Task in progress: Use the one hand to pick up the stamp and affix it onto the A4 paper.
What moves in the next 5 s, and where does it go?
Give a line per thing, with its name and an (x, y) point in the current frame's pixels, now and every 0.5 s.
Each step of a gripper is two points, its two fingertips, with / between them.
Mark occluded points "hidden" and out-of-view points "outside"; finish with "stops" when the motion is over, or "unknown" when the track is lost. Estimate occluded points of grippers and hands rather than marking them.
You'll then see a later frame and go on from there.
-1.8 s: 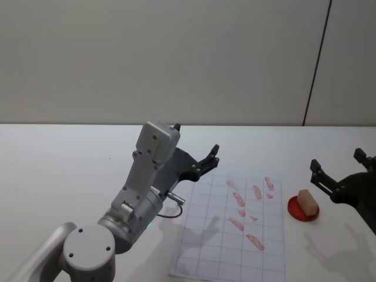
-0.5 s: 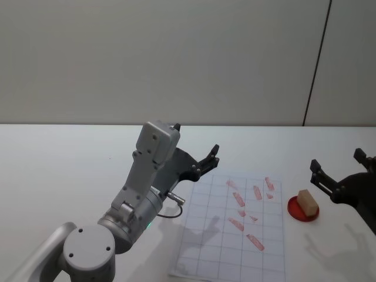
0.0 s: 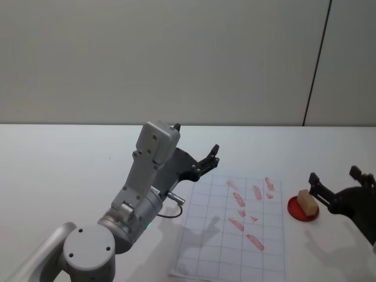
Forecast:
robot's right gripper: (311, 176)/(350, 169) (307, 190)/(341, 186) (304, 187)/(338, 182) (306, 191)/(339, 189) (307, 189)/(339, 186) (308, 186)/(340, 182) (305, 192)/(336, 188) (300, 202)/(330, 196) (297, 207)/(328, 197) (293, 207)/(323, 194) (292, 203)/(322, 190)

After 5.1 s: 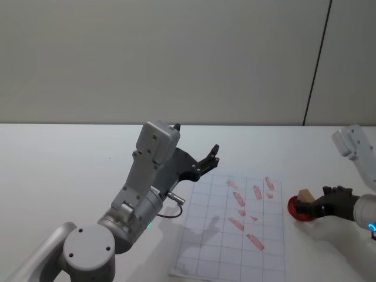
wooden stamp: (307, 203) (307, 203) (308, 202) (308, 203) (308, 204) (310, 201) (311, 184) (304, 168) (285, 160) (265, 166) (248, 179)
robot's right gripper: (293, 202)/(321, 190) (299, 199)/(314, 192) (304, 196)/(311, 193) (304, 196)/(311, 193) (304, 199)/(311, 196) (306, 197)/(313, 193) (308, 182)/(315, 178) (301, 164)/(307, 159) (279, 158)/(285, 152) (260, 164)/(265, 157) (243, 177)/(247, 169)

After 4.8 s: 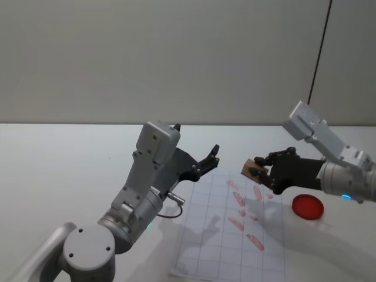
wooden stamp: (254, 172) (239, 190) (226, 210) (223, 229) (225, 244) (227, 251) (228, 254) (227, 254) (227, 255) stops
robot's right gripper: (250, 171)/(254, 163) (234, 188)/(237, 180) (222, 208)/(224, 200) (220, 231)/(221, 223) (221, 243)/(222, 234) (223, 252)/(223, 243) (225, 255)/(224, 246) (225, 254)/(225, 244) (223, 254)/(223, 244) (222, 256)/(223, 246) (224, 259)/(225, 250)

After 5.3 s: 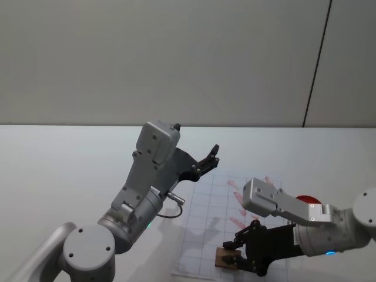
wooden stamp: (228, 259) (229, 251) (235, 234) (242, 216) (256, 207) (282, 200) (304, 194) (318, 191) (324, 184) (319, 188) (316, 192)
gridded A4 paper: (235, 223) (237, 217) (238, 215) stops
robot's right gripper: (225, 260)/(226, 251) (225, 254)/(226, 244) (227, 227)/(229, 218) (234, 212)/(236, 203) (252, 207)/(255, 199) (276, 200)/(281, 193) (299, 194)/(304, 188) (313, 190)/(319, 184) (319, 183)/(326, 177) (315, 186)/(322, 181) (311, 190)/(317, 184)

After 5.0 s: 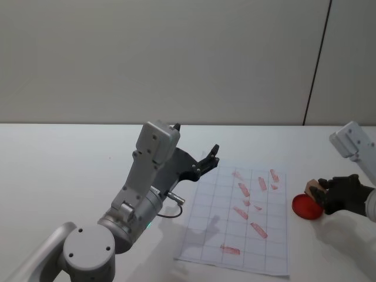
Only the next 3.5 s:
wooden stamp: (316, 192) (321, 193) (334, 195) (337, 197) stops
robot's right gripper: (311, 190)/(317, 184) (310, 192)/(317, 186) (303, 197)/(321, 181) (297, 191)/(324, 167) (291, 174)/(317, 145) (285, 168)/(313, 136) (284, 167)/(313, 134) (284, 167)/(313, 133)

